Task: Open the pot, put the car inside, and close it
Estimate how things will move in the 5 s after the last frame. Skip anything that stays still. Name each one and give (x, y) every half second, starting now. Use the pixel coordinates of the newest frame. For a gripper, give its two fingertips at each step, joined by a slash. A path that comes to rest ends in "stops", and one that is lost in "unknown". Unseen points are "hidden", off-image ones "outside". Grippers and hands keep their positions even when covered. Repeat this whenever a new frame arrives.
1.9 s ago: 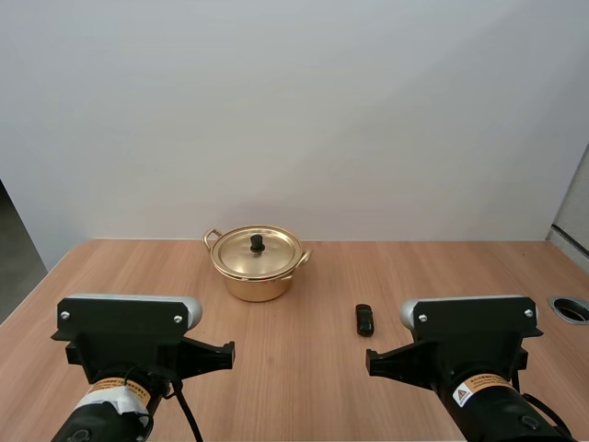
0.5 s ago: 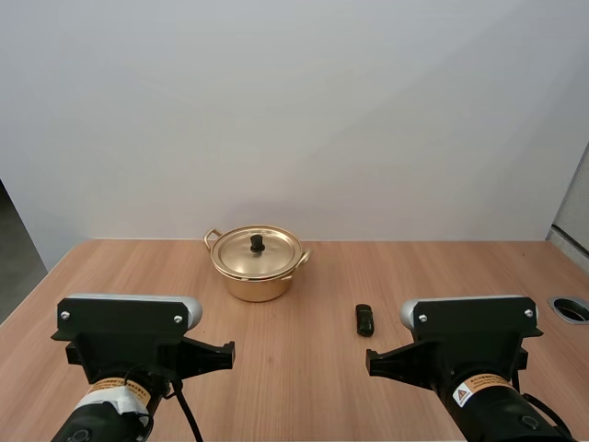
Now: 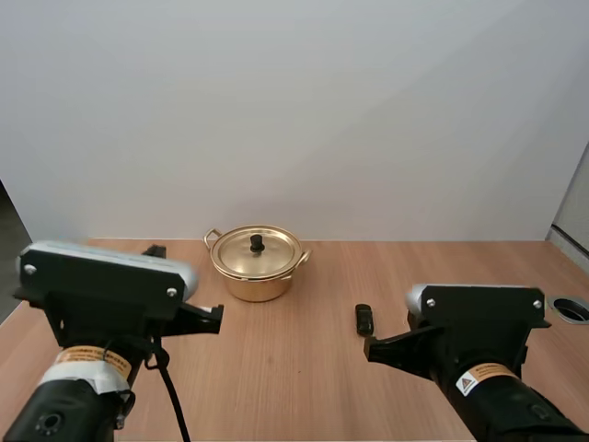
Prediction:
gold pot lid with black knob: (256, 251) (256, 251) (256, 251) (256, 251) (256, 251) (255, 251) (256, 239) (264, 182) (272, 125) (271, 85) (255, 69)
black toy car: (364, 320) (364, 320) (364, 320) (364, 320) (364, 320) (364, 320) (364, 320) (364, 320) (364, 320) (353, 308) (323, 279)
robot's left gripper: (159, 257)/(159, 257) (99, 117)/(99, 117) (192, 147)/(200, 150) (208, 161)/(248, 178) (235, 202)/(266, 211) (243, 244)/(270, 253) (254, 247)/(265, 251) (270, 181)/(283, 184) (269, 109)/(284, 111) (265, 73)/(282, 76) (265, 61)/(283, 64)
robot's right gripper: (417, 319)/(417, 319) (493, 173)/(493, 173) (424, 251)/(424, 251) (376, 255)/(399, 249) (376, 254)/(399, 248) (376, 254)/(399, 247) (376, 254)/(399, 247) (381, 282)/(383, 281) (357, 300)/(389, 297) (352, 319)/(382, 315) (354, 308)/(367, 305)

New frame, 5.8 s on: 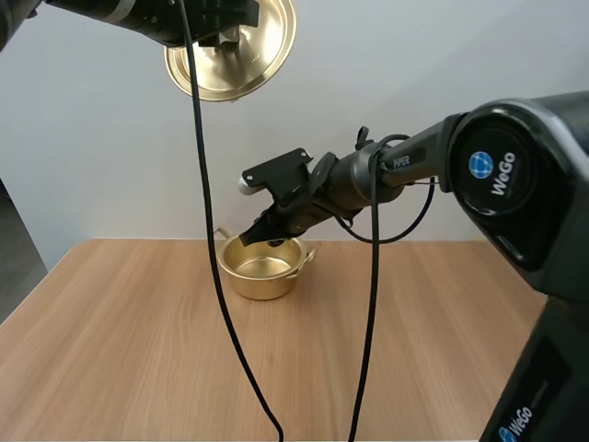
gold pot lid with black knob: (230, 44) (238, 83) (248, 145) (262, 241) (260, 239) (260, 244) (260, 249) stops
black toy car: (275, 233) (274, 254) (275, 267) (279, 266) (279, 266) hidden hidden hidden hidden hidden hidden
robot's left gripper: (214, 24)/(234, 26) (217, 34)/(236, 36) (253, 157)/(266, 160) (259, 234)/(270, 237) (258, 232)/(269, 235) (260, 241)/(271, 245) (252, 222)/(282, 230) (248, 173)/(281, 182) (219, 150)/(267, 150) (184, 247)/(239, 248) (157, 312)/(213, 310)
robot's right gripper: (269, 234)/(281, 229) (271, 241)/(276, 238) (365, 196)/(365, 196) (462, 141)/(462, 141) (457, 139)/(457, 139) (454, 140)/(454, 140) (447, 148)/(447, 148) (454, 138)/(454, 138) (462, 116)/(462, 116) (413, 233)/(413, 233) (422, 293)/(422, 293)

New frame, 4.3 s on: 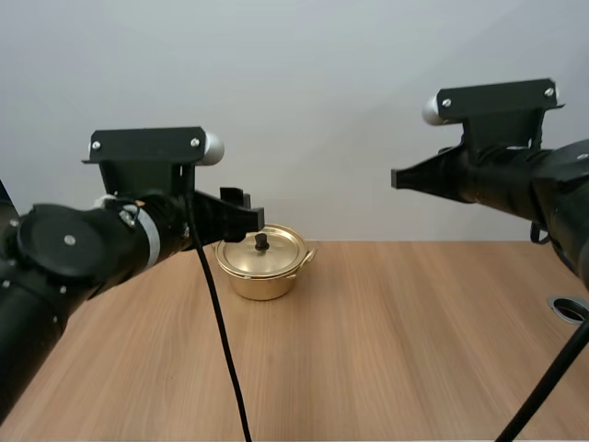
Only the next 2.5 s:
robot's left gripper: (196, 197)/(250, 199) (165, 307)/(219, 305) (160, 314)/(191, 318) (175, 316)/(176, 316) stops
robot's right gripper: (439, 162)/(439, 162) (417, 290)/(417, 290) (413, 319)/(413, 319) (429, 312)/(429, 312) (404, 326)/(404, 326) (425, 327)/(425, 327)

